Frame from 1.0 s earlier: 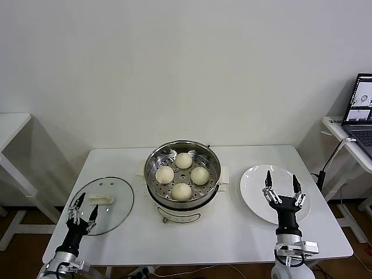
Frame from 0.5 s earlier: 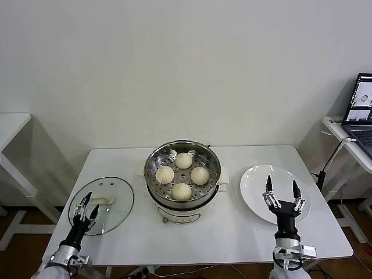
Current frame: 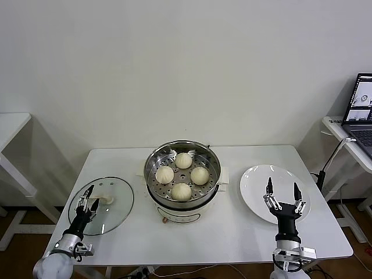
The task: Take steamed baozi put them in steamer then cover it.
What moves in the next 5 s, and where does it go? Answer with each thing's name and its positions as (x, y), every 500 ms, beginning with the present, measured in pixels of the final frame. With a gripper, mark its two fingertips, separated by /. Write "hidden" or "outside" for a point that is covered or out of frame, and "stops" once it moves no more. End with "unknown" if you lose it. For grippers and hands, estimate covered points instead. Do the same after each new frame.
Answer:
glass lid with white handle: (101, 205) (101, 205) (101, 205) (95, 201) (79, 186) (104, 178) (138, 172) (163, 166) (180, 166) (181, 167) (182, 168)
robot's left gripper: (93, 185)/(99, 198) (94, 180)/(100, 193) (100, 183)/(102, 189) (97, 184)/(98, 186) (73, 164)/(75, 166) (96, 150)/(98, 152) (138, 147)/(139, 150) (162, 141)/(162, 143) (178, 141)/(179, 143) (187, 140)/(187, 143) (185, 144)/(185, 146)
robot's right gripper: (297, 184)/(272, 179) (295, 187)/(270, 182) (294, 188)/(269, 183) (294, 187)/(269, 183) (292, 186)/(267, 181) (295, 186)/(270, 182) (296, 189)/(271, 185) (294, 191)/(269, 186) (292, 193)/(267, 188) stops

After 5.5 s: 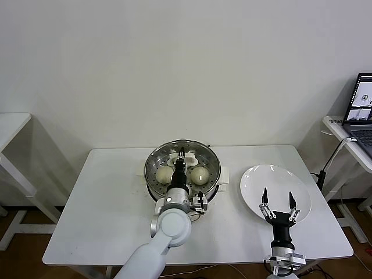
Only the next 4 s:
robot's left gripper: (183, 146)/(183, 149) (183, 147)/(183, 150) (183, 148)/(183, 152) (178, 146)/(180, 160) (150, 146)/(163, 162) (97, 163)/(124, 173) (82, 177)/(111, 183) (82, 180)/(112, 186) unknown
robot's right gripper: (292, 193)/(267, 189) (292, 193)/(267, 189) (292, 193)/(267, 189) (292, 193)/(267, 189) (294, 192)/(269, 189) (293, 184)/(267, 182) (289, 180)/(263, 178) (287, 181)/(261, 179) unknown

